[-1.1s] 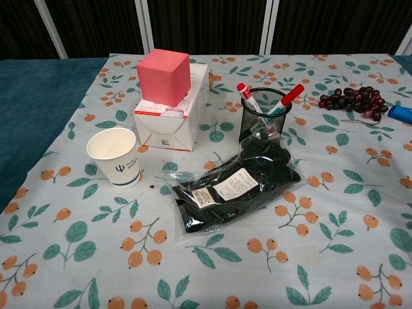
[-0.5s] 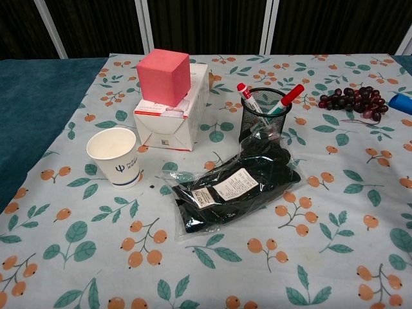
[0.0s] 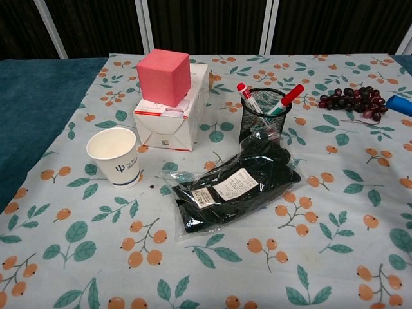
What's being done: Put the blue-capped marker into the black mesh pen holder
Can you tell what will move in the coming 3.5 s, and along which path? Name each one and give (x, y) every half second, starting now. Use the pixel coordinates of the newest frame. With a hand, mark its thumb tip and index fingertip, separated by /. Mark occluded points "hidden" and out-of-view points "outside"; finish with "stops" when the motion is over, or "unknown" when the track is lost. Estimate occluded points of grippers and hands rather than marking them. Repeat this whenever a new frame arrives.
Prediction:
blue-capped white marker: (402, 106) (377, 82) (339, 59) (298, 67) (289, 98) (275, 114) stops
silver five-fingered robot hand: outside outside (356, 64)/(353, 48) (320, 63)/(312, 49) (301, 87)/(284, 73) (294, 89)/(267, 75) (319, 86)/(280, 54) outside

